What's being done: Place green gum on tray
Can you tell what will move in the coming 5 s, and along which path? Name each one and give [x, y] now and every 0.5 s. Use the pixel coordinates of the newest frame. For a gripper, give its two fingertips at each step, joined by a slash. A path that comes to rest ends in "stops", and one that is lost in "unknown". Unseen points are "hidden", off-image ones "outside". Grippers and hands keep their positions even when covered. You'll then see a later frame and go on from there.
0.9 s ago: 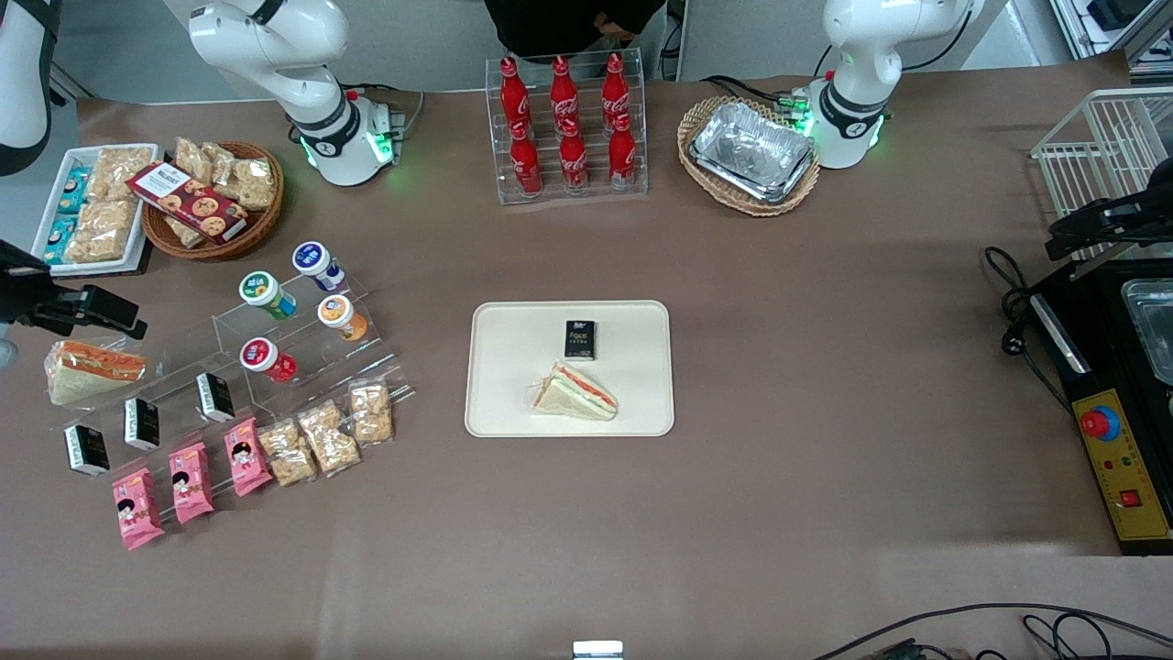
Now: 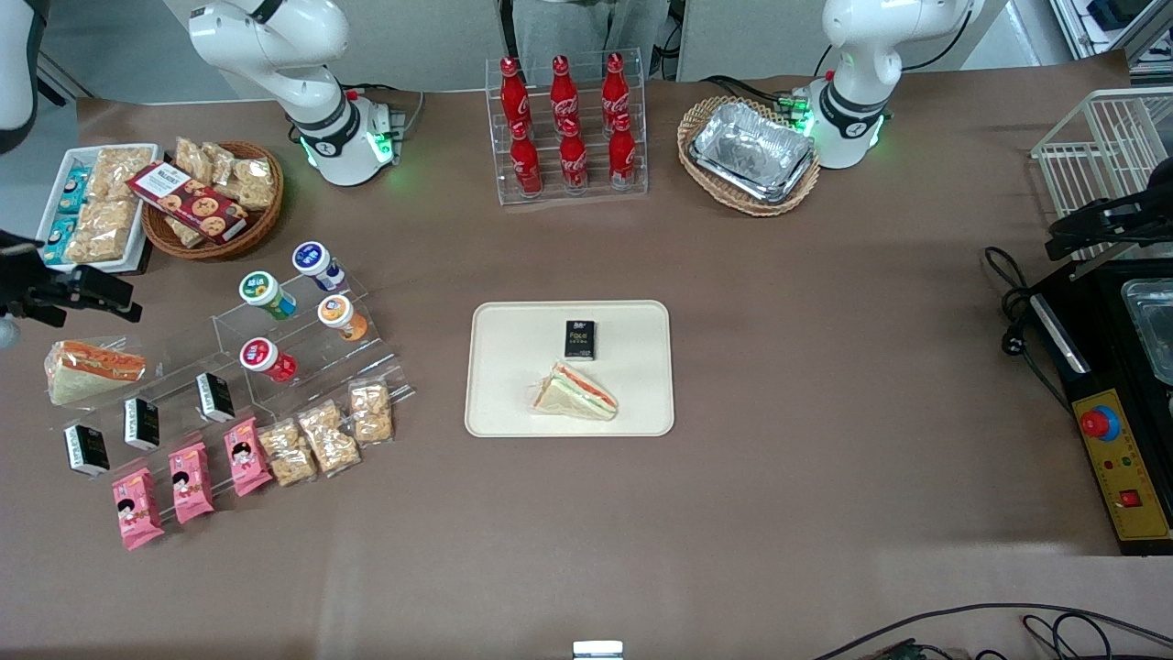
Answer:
green gum bottle: [268, 293] [268, 293] [268, 293] [268, 293] [268, 293] [268, 293] [268, 293] [268, 293] [268, 293] [268, 293] [251, 272]
gripper: [71, 320]/[139, 315] [80, 284]/[147, 277] [136, 254]/[197, 245] [168, 255]/[227, 246] [199, 282]/[254, 275] [221, 304]/[273, 298] [229, 304]/[280, 298] [233, 301]/[283, 296] [247, 298]/[290, 295] [253, 296]/[285, 294] [237, 290]/[270, 287]

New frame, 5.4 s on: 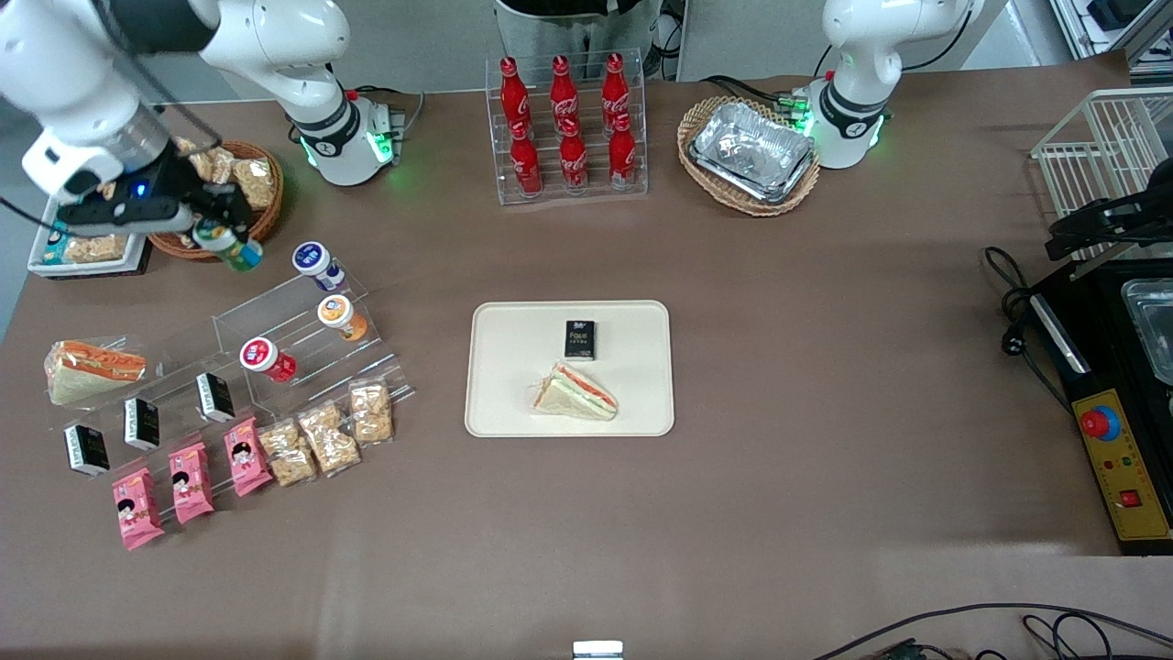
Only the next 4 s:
green gum bottle: [231, 246] [363, 230] [460, 294] [478, 315] [493, 332] stops
gripper: [206, 242]/[244, 239] [344, 223]/[381, 224] [438, 288]/[469, 291] [465, 329]/[494, 332] [476, 331]/[505, 334] [473, 331]/[513, 335] [436, 333]/[487, 338] [278, 313]/[342, 313] [160, 295]/[230, 290]

